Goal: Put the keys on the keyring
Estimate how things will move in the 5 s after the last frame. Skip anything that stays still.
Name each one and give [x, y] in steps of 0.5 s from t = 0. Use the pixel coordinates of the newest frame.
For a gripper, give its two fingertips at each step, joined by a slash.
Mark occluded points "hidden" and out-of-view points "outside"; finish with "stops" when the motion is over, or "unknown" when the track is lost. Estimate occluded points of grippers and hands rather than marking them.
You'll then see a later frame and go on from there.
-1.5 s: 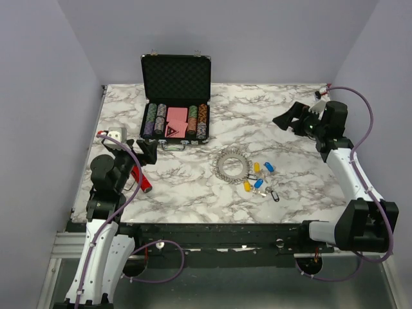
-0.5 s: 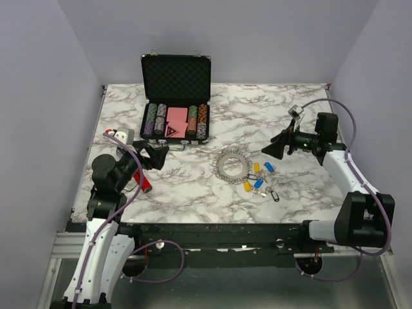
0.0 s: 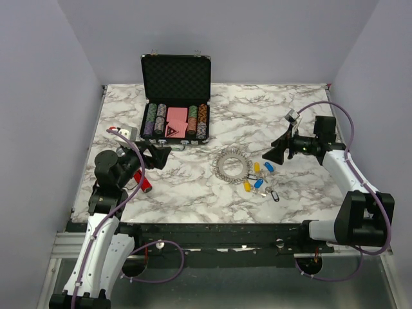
robot's left gripper: [152, 141]/[170, 146] [152, 141]/[171, 147] [152, 141]/[170, 146] [154, 141]/[172, 146] [155, 142]/[173, 147] [157, 143]/[174, 148] [157, 143]/[174, 148] [157, 143]/[174, 148] [158, 143]/[175, 148] [159, 143]/[175, 149] [182, 150]/[194, 163]
robot's right gripper: [264, 155]/[272, 144] [264, 155]/[273, 144] [264, 155]/[273, 145] [264, 160]/[274, 151] [265, 161]/[274, 154] [270, 165]/[278, 158] [276, 168]/[275, 156] [276, 172]/[274, 164] [275, 171]/[274, 167] [274, 170]/[274, 170] [269, 161]/[269, 161]

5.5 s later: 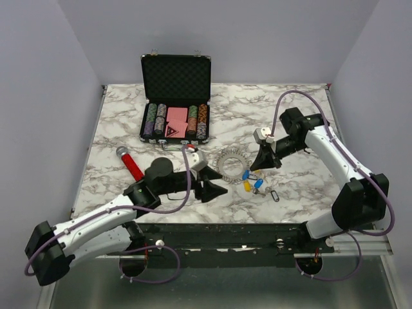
key with blue tag: [245, 176] [240, 182] [241, 186] [241, 188] [240, 189] [240, 189] [238, 188] [236, 188] [234, 189] stops
robot's left gripper: [223, 176]/[227, 189] [233, 182]/[236, 189] [238, 184]/[239, 190] [240, 186]/[241, 190] [242, 185]/[243, 187] [243, 185]/[243, 185] [243, 184]/[243, 184] [235, 183]/[235, 183] [235, 188]/[235, 188] [235, 189]/[235, 189] [229, 192]/[229, 192]
robot's right gripper: [251, 169]/[251, 169] [245, 178]/[245, 178] [245, 183]/[245, 183] [244, 183]/[244, 183] [244, 184]/[244, 184] [244, 184]/[244, 184] [245, 186]/[243, 182] [247, 189]/[242, 180] [246, 189]/[241, 180] [241, 189]/[237, 181] [240, 187]/[236, 180]

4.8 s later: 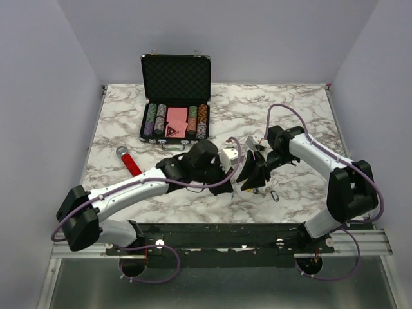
key with blue tag: [233, 192] [233, 187] [232, 181] [233, 180] [235, 180] [238, 182] [240, 181] [240, 182] stops
robot's left gripper: [234, 191]/[234, 191] [228, 181]/[228, 181] [231, 175]/[231, 175] [231, 175]/[231, 175] [231, 174]/[231, 174] [210, 160]/[222, 179] [224, 176]/[230, 195] [235, 175]/[239, 186] [242, 178]/[244, 182] [244, 180]/[245, 182] [245, 180]/[245, 180]
robot's right gripper: [241, 188]/[237, 181] [241, 185]/[236, 178] [237, 175]/[234, 168] [234, 175]/[232, 172] [232, 174]/[232, 174] [244, 180]/[244, 180] stops

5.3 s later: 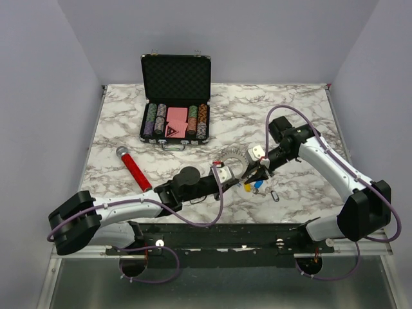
key with blue tag: [239, 184] [237, 183] [236, 183] [235, 183] [235, 182] [250, 175] [284, 174] [310, 175] hidden [297, 162] [295, 161]
robot's left gripper: [240, 181]/[240, 181] [237, 179]/[237, 179] [237, 178]/[237, 178] [237, 178]/[237, 178] [234, 174]/[238, 181] [227, 172]/[235, 188] [215, 174]/[223, 191] [205, 175]/[214, 193] [202, 176]/[211, 194] stops
robot's right gripper: [244, 183]/[242, 178] [241, 183]/[238, 178] [239, 181]/[236, 176] [237, 180]/[237, 179] [238, 178]/[238, 178] [251, 173]/[251, 173] [303, 164]/[303, 164] [323, 184]/[323, 184] [302, 165]/[302, 165] [296, 161]/[296, 161] [293, 160]/[294, 159]

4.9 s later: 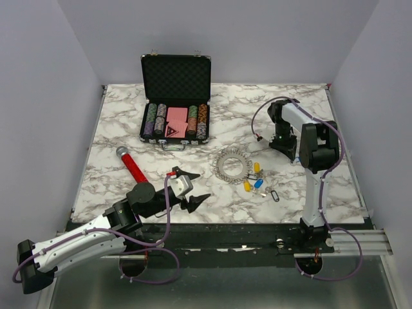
robot's right gripper: [294, 160]/[294, 159] [288, 153]/[289, 151] [287, 150]/[290, 148] [293, 156]/[297, 156] [292, 155]/[296, 155] [292, 159]/[294, 158] [293, 159]/[293, 159] [293, 160]/[293, 160] [292, 155]/[292, 155] [289, 155]/[289, 155] [285, 157]/[285, 157]

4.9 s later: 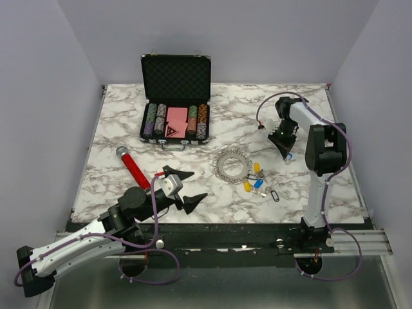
robot's left gripper: [195, 174]/[207, 193] [195, 174]/[207, 193] [194, 174]/[207, 194] [192, 171]/[207, 182] [204, 176]/[218, 179] [205, 175]/[219, 178] [190, 172]/[204, 173] [207, 172]/[215, 172] [215, 175]/[219, 176] [215, 167]/[219, 168] [214, 170]/[218, 171]
robot's right gripper: [285, 157]/[285, 157] [284, 157]/[285, 155] [275, 150]/[278, 148] [252, 162]/[254, 152] [252, 159]/[255, 147] [256, 159]/[261, 148] [255, 167]/[260, 153] [253, 174]/[255, 162] stops

